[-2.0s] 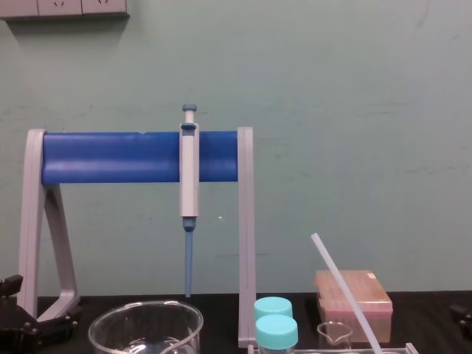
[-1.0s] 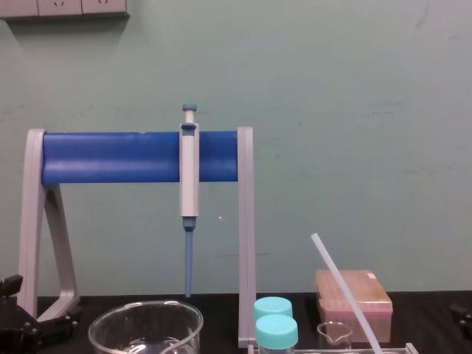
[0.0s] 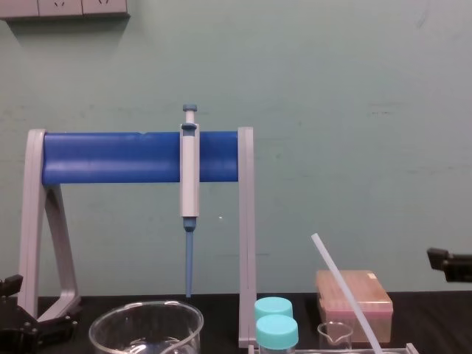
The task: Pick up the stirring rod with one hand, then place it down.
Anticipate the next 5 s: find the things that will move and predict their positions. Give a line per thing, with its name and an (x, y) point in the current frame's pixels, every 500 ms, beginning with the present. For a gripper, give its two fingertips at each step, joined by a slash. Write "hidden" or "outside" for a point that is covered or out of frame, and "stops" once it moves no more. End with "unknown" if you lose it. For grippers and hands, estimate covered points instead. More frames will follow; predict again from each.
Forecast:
white plastic stirring rod: (362, 323) (362, 323) (362, 323) (362, 323) (362, 323) (362, 323) (364, 320) (365, 318) (366, 313) (378, 280) (389, 219)
right black gripper: (431, 258)/(471, 237) (399, 240)/(435, 221) (379, 237)/(405, 228) (346, 257)/(367, 249) (316, 278)/(337, 270) (304, 279)/(323, 272) (311, 276)/(325, 271) (318, 274)/(326, 270) (324, 268)/(328, 266) (336, 229)/(340, 227) (355, 161)/(359, 161)

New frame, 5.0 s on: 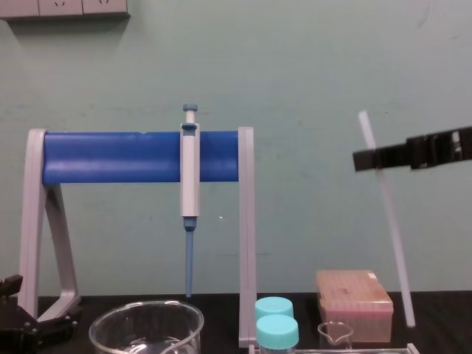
white plastic stirring rod: (389, 219) (400, 174) (402, 172) (402, 173) (402, 173) (402, 173) (402, 173) (402, 173) (402, 173) (396, 187) (387, 234)
right black gripper: (355, 161)/(359, 161) (371, 114)/(375, 114) (373, 111)/(377, 111) (372, 111)/(376, 111) (372, 112)/(376, 112) (372, 112)/(376, 112) (372, 112)/(376, 112) (372, 112)/(376, 112) (372, 112)/(376, 112) (367, 125)/(371, 124) (361, 170)/(365, 168)

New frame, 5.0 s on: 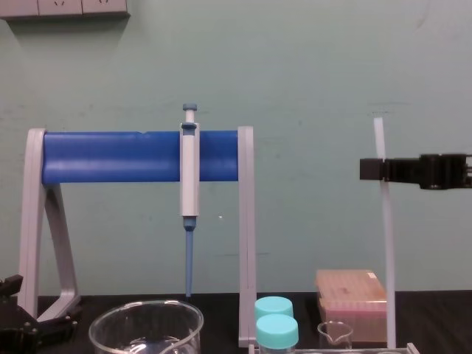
white plastic stirring rod: (387, 234) (393, 243) (391, 251) (387, 268) (387, 289) (387, 302) (384, 309) (382, 315) (377, 322) (373, 326) (373, 326)
right black gripper: (361, 170)/(365, 168) (367, 179)/(371, 177) (365, 187)/(369, 184) (361, 204)/(364, 202) (360, 227)/(365, 224) (360, 241)/(368, 237) (358, 249)/(372, 242) (355, 257)/(377, 248) (358, 254)/(387, 243) (374, 261)/(411, 247) (410, 284)/(455, 268)

